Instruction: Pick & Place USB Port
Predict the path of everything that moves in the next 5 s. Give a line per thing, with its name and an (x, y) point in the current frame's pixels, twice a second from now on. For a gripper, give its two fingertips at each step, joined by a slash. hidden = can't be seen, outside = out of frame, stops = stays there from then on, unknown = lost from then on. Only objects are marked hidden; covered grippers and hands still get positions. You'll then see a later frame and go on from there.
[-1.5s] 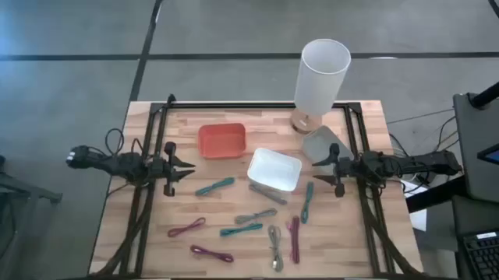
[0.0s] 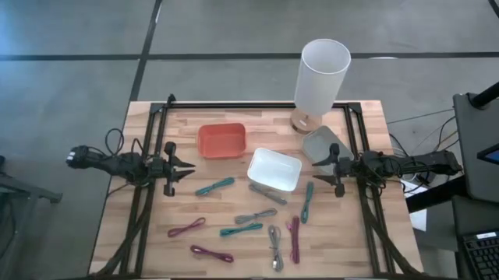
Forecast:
robot's left gripper: (196, 168)/(196, 172) (196, 168)/(196, 172) (196, 168)/(196, 172) (196, 168)/(196, 172) (196, 168)/(196, 172) (196, 168)/(196, 172) (196, 167)/(196, 171) (196, 166)/(196, 170) (194, 159)/(194, 164) (198, 155)/(198, 164) (207, 160)/(209, 169)
robot's right gripper: (312, 176)/(311, 166) (312, 176)/(311, 166) (312, 176)/(311, 166) (312, 176)/(311, 167) (312, 176)/(311, 166) (312, 176)/(311, 166) (312, 176)/(311, 167) (312, 176)/(312, 166) (313, 174)/(312, 165) (317, 168)/(315, 159) (302, 167)/(301, 157)

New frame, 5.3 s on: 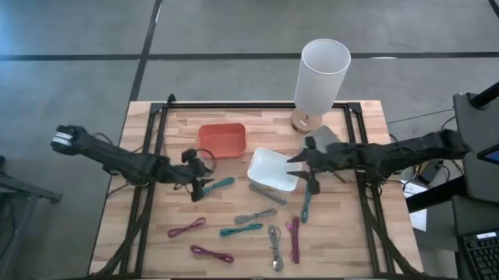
teal coiled USB cable: (214, 186) (214, 186) (214, 186) (216, 186) (219, 166) (219, 141) stops
robot's left gripper: (212, 172)/(214, 180) (217, 179)/(219, 186) (216, 183)/(217, 190) (218, 185)/(219, 186) (221, 163)/(221, 165) (219, 140)/(219, 141) (223, 140)/(224, 142) (221, 143)/(221, 145) (221, 136)/(222, 141) (225, 135)/(226, 141) (231, 150)/(231, 156)
robot's right gripper: (286, 173)/(286, 163) (273, 178)/(273, 168) stops

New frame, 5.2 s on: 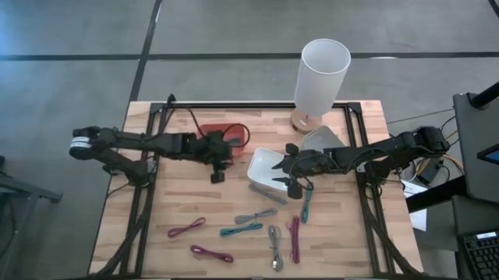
teal coiled USB cable: (241, 229) (241, 229) (241, 229) (241, 229) (241, 229) (241, 230) (242, 231) (236, 217) (226, 179) (221, 153) (221, 149)
robot's left gripper: (233, 158)/(233, 164) (237, 178)/(237, 185) (235, 198)/(235, 205) (233, 222)/(232, 229) (230, 227)/(229, 233) (230, 225)/(230, 232) (229, 228)/(229, 230) (226, 218)/(225, 218) (210, 176)/(210, 177) (205, 143)/(206, 143) (208, 144)/(208, 144)

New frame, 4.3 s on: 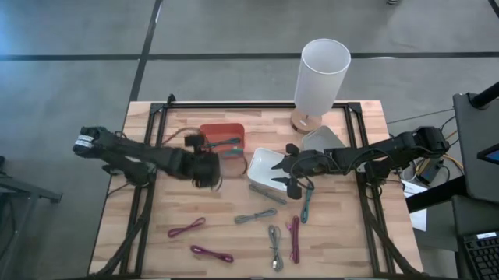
teal coiled USB cable: (221, 154) (221, 151) (221, 147) stops
robot's left gripper: (209, 154)/(209, 154) (207, 143)/(207, 143) (208, 146)/(208, 146) (209, 143)/(210, 147) (212, 140)/(213, 145) (219, 136)/(221, 141) (223, 140)/(225, 146) stops
robot's right gripper: (271, 179)/(272, 170) (271, 179)/(271, 170) (271, 179)/(271, 170) (271, 179)/(271, 170) (271, 179)/(272, 170) (281, 185)/(282, 175) (296, 197)/(299, 189) (306, 192)/(313, 189) (308, 191)/(316, 188) stops

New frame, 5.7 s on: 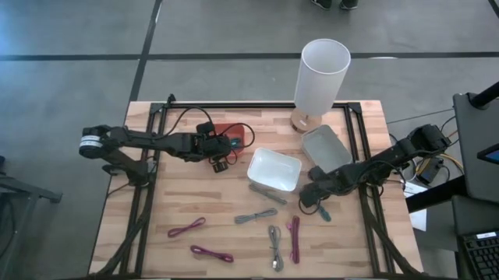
teal coiled USB cable: (317, 204) (312, 206) (300, 194) (289, 183) (280, 173) (272, 164) (262, 162) (246, 165) (240, 165) stops
robot's left gripper: (222, 142)/(224, 147) (222, 142)/(224, 147) (233, 150)/(234, 155) (243, 161)/(244, 167) (249, 163)/(250, 169) (245, 168)/(245, 174) (242, 165)/(243, 172) (240, 161)/(241, 166) (239, 162)/(241, 167) (240, 163)/(241, 171) (241, 166)/(241, 167)
robot's right gripper: (308, 193)/(309, 192) (302, 198)/(303, 197) (287, 183)/(287, 181) (280, 168)/(280, 166) (264, 164)/(264, 162) (266, 160)/(266, 158) (257, 159)/(257, 158) (238, 163)/(238, 162) stops

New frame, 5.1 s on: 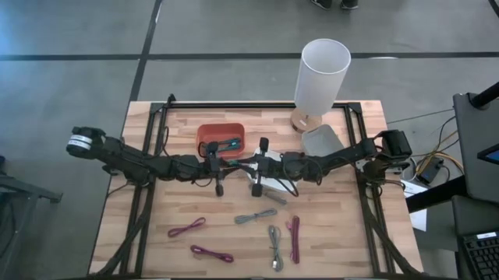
teal coiled USB cable: (239, 165) (234, 158) (229, 151) (224, 141) (222, 138) stops
robot's left gripper: (241, 166)/(241, 167) (240, 166)/(240, 166) (232, 155)/(232, 155) (218, 139)/(218, 139) (216, 140)/(216, 140) (215, 143)/(215, 143) (215, 140)/(216, 143) (217, 134)/(220, 139) (226, 133)/(228, 138) (232, 142)/(235, 148) (231, 149)/(233, 155)
robot's right gripper: (234, 164)/(234, 162) (235, 164)/(237, 158) (239, 167)/(241, 158) (239, 171)/(242, 162) (240, 172)/(242, 163) (241, 172)/(243, 164) (241, 172)/(243, 164) (243, 175)/(245, 167) (250, 194)/(251, 186) (257, 196)/(258, 188) (259, 199)/(259, 192)

